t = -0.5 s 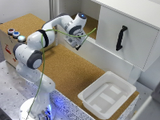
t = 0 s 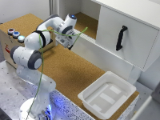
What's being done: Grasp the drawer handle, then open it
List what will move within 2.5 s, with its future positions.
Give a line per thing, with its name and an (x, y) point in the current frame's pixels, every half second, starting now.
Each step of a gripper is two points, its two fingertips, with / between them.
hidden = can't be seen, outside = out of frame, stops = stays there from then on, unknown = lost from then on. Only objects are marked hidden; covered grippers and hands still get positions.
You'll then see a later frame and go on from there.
gripper: (67, 45)/(59, 39) (60, 45)/(53, 39) (54, 43)/(47, 38) (52, 43)/(46, 38) (53, 43)/(46, 38) (54, 44)/(46, 40)

